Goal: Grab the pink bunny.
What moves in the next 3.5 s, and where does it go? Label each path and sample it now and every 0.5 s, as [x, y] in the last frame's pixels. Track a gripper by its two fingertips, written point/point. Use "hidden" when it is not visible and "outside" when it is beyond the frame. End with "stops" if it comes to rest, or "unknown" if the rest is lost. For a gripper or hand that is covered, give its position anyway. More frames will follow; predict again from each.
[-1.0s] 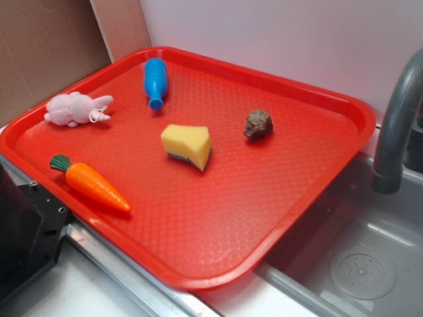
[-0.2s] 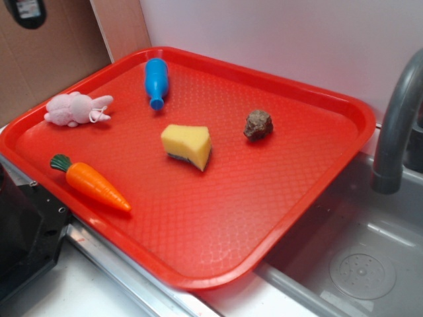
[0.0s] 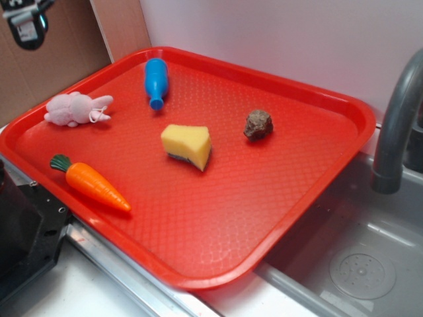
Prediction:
pink plush bunny: [77, 110] [77, 110] [77, 110] [77, 102] [78, 62] [79, 22] [81, 14] [82, 15]
robot's right gripper: [41, 32]/[40, 42] [61, 64]/[46, 84] [85, 93]/[72, 116] [88, 110]/[80, 126] [90, 48]/[91, 67] [91, 12]/[111, 23] [83, 2]/[111, 8] [84, 8]/[113, 12]

